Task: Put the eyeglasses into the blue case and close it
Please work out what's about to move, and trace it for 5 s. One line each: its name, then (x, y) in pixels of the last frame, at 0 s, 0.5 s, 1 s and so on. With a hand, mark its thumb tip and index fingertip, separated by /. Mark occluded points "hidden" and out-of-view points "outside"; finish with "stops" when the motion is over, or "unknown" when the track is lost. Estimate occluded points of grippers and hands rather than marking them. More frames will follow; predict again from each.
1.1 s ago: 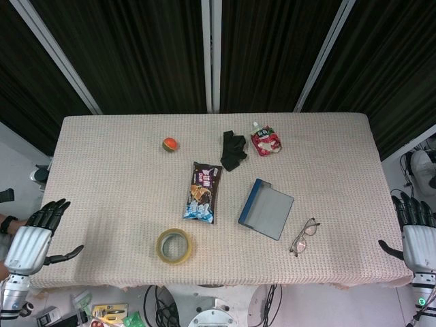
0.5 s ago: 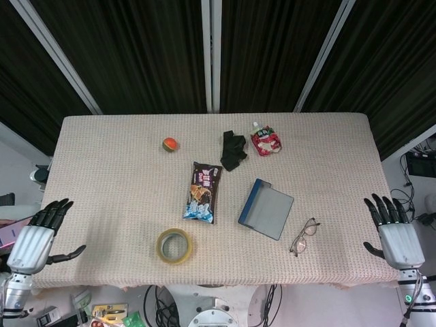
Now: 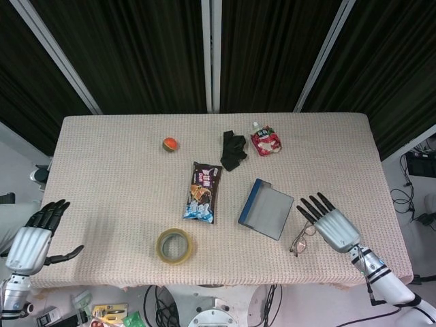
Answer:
thin-framed eyeglasses: (305, 237) (304, 237) (304, 237) (303, 236) (302, 235) (292, 226) (270, 208) (262, 207) (258, 207) stops
left robot hand: (83, 247)/(69, 202) (80, 247)/(66, 203) (82, 247)/(68, 203) (82, 247)/(68, 204) (81, 247)/(67, 204) (80, 247)/(66, 204) (75, 247)/(61, 203) (74, 247)/(59, 204) (73, 247)/(58, 205) (75, 248)/(60, 205) (77, 248)/(63, 205)
right robot hand: (307, 225)/(297, 206) (303, 235)/(289, 219) (300, 234)/(292, 224) (299, 232)/(294, 225) (298, 232)/(294, 225) (289, 223)/(285, 217) (267, 206)/(264, 200) (261, 204)/(258, 198) (259, 205)/(251, 194) (265, 207)/(250, 190) (279, 211)/(266, 197)

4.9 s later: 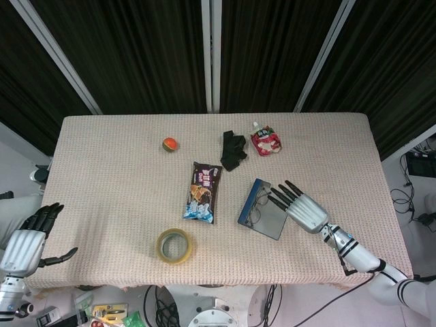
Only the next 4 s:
thin-framed eyeglasses: (258, 207) (258, 207) (252, 203) (249, 201) (253, 202) (276, 212) (276, 215) hidden hidden
blue folding glasses case: (266, 209) (266, 209) (258, 206) (255, 204) (257, 204) (276, 212) (273, 214) (266, 211) (266, 211)
right robot hand: (281, 211)/(268, 196) (274, 213)/(260, 198) (269, 215)/(251, 199) (271, 216)/(260, 204) (272, 213)/(264, 203) (290, 216)/(284, 209) (281, 214)/(275, 202) (274, 212)/(254, 187) (296, 203)/(283, 177)

